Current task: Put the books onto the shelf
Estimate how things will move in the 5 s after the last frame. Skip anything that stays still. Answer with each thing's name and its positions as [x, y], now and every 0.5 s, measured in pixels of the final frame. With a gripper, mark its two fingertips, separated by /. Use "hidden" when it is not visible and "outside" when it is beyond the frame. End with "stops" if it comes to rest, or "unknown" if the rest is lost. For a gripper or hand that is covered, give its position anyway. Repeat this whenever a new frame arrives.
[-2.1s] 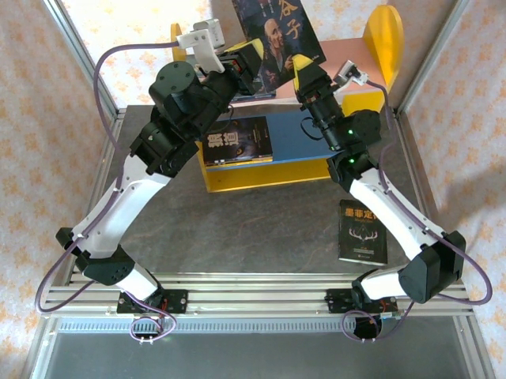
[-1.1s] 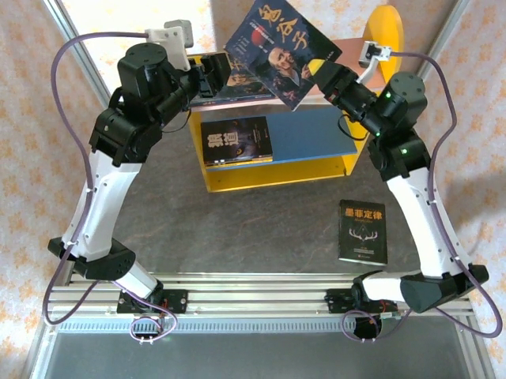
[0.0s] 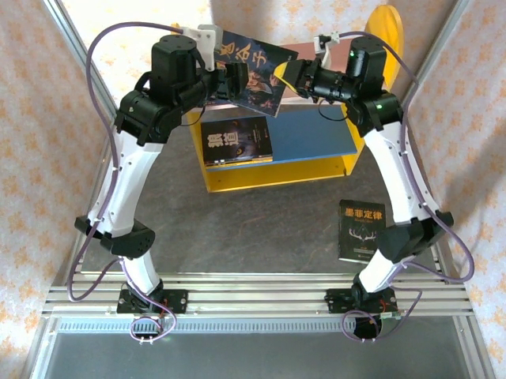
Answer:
dark blue book with portrait: [250, 73] [246, 74] [244, 76] [242, 80] [241, 80] [239, 79] [239, 78] [238, 78] [238, 78] [237, 77] [233, 76]
robot's left gripper: [218, 65]/[242, 67] [215, 71]/[238, 73] [216, 80]/[234, 82] [216, 81]/[232, 83] [217, 81]/[233, 83] [218, 84]/[233, 85] [217, 86]/[233, 87] [217, 86]/[232, 86] [218, 86]/[232, 86] [216, 86]/[230, 86] [213, 84]/[227, 85]
robot's right gripper: [276, 73]/[277, 75] [271, 71]/[273, 73] [272, 74]/[275, 76] [276, 72]/[286, 77] [279, 70]/[285, 72] [275, 65]/[281, 68] [271, 58]/[280, 63] [279, 67]/[290, 71] [273, 79]/[282, 81] [270, 74]/[278, 76] [267, 70]/[273, 72]

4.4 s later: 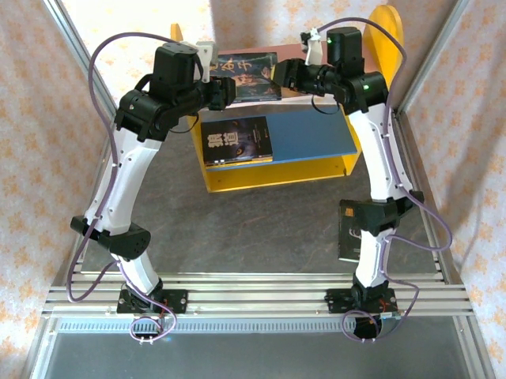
robot's left gripper: [217, 86]/[231, 87] [214, 85]/[228, 85] [209, 83]/[223, 83] [207, 82]/[221, 82] [207, 82]/[221, 82] [207, 81]/[221, 81] [207, 81]/[222, 81] [188, 73]/[209, 73] [153, 130]/[174, 130] [184, 196]/[198, 195] [208, 190]/[222, 189]
robot's right gripper: [271, 75]/[279, 77] [267, 70]/[274, 72] [264, 68]/[271, 70] [264, 68]/[271, 70] [262, 67]/[271, 70] [262, 67]/[270, 70] [262, 65]/[271, 69] [278, 64]/[292, 68] [308, 114]/[325, 114] [323, 213]/[339, 218] [336, 223]/[357, 233]

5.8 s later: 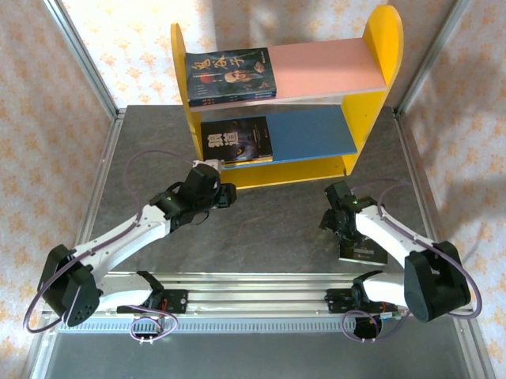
black book with antlers: [364, 233] [343, 232] [306, 232] [289, 231] [289, 231] [289, 231] [274, 226] [266, 224] [264, 221] stops
robot's left gripper: [220, 191]/[232, 190] [225, 195]/[237, 195] [224, 198]/[236, 198] [227, 203]/[240, 203] [239, 208]/[251, 209] [240, 212]/[252, 212] [245, 218]/[257, 219] [244, 221]/[256, 221] [247, 213]/[259, 212] [249, 218]/[258, 217] [252, 217]/[255, 217]
robot's right gripper: [329, 227]/[350, 235] [312, 228]/[332, 233] [254, 227]/[273, 228] [283, 219]/[304, 224] [295, 235]/[317, 241] [291, 235]/[312, 239] [281, 230]/[294, 232] [279, 228]/[286, 230] [271, 225]/[280, 226] [268, 224]/[280, 226] [272, 220]/[289, 224]

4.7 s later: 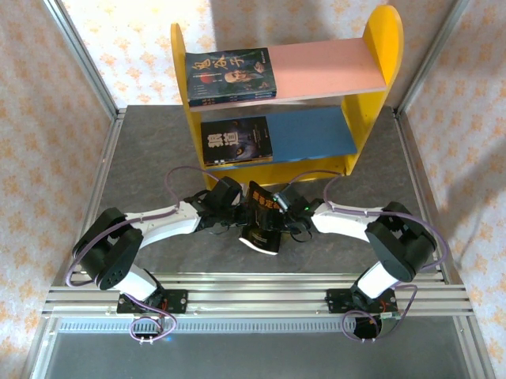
black book with antlers: [265, 220] [266, 217] [266, 209] [276, 128] [263, 32] [274, 7] [276, 3] [281, 5] [284, 8] [285, 16] [281, 42]
robot's left gripper: [250, 218]/[255, 218] [252, 217]/[255, 217] [258, 209]/[260, 210] [256, 134]/[259, 136] [247, 44]/[252, 45] [259, 3]/[264, 3] [267, 6]/[272, 6] [259, 3]/[263, 2] [231, 20]/[248, 16] [181, 31]/[201, 27] [213, 57]/[226, 50]
robot's right gripper: [265, 223]/[281, 226] [276, 216]/[294, 220] [294, 198]/[312, 205] [313, 150]/[333, 156] [319, 85]/[342, 91] [294, 41]/[312, 54] [293, 20]/[296, 36] [294, 19]/[293, 23] [297, 22]/[296, 24] [315, 31]/[316, 33] [308, 54]/[309, 55]

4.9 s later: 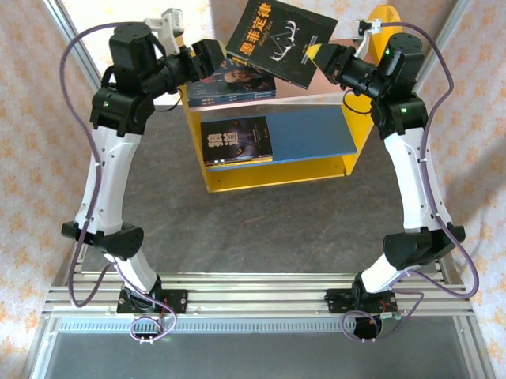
black book with antlers: [281, 41] [277, 44] [272, 42] [265, 44] [257, 46] [250, 51] [248, 53] [244, 51] [243, 43] [238, 36] [239, 43]
robot's left gripper: [205, 54]/[221, 48] [213, 58]/[225, 50] [200, 57]/[214, 50] [197, 55]/[211, 49] [196, 55]/[210, 48] [209, 57]/[216, 54] [215, 62]/[218, 61] [211, 56]/[214, 55] [210, 53]/[213, 51] [207, 46]/[209, 44] [189, 55]/[201, 48]
robot's right gripper: [309, 52]/[310, 53] [304, 56]/[305, 57] [302, 54]/[303, 55] [296, 56]/[297, 57] [289, 60]/[289, 61] [284, 62]/[284, 63] [280, 66]/[283, 71] [283, 72]/[288, 80] [283, 69]/[287, 75] [285, 59]/[286, 60] [287, 58]/[287, 59]

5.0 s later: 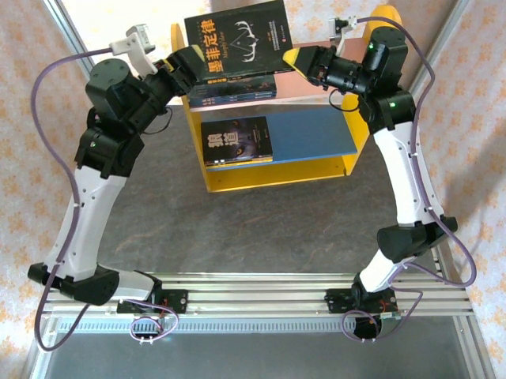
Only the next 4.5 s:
black book with antlers: [240, 43] [240, 48] [234, 57] [229, 58] [230, 61] [230, 62] [230, 65] [231, 68] stops
robot's left gripper: [183, 55]/[197, 49] [170, 59]/[186, 53] [191, 66]/[208, 62] [199, 64]/[216, 61] [201, 66]/[218, 63] [202, 65]/[219, 62] [201, 64]/[218, 62] [201, 64]/[218, 62] [213, 76]/[230, 75] [219, 94]/[236, 93]
robot's right gripper: [287, 58]/[287, 58] [285, 62]/[285, 63] [274, 68]/[274, 69] [270, 70]/[270, 71] [269, 73]/[270, 74] [269, 74]/[270, 75] [269, 71]/[273, 74] [268, 72]/[276, 76] [270, 73]/[281, 78] [273, 78]/[282, 82]

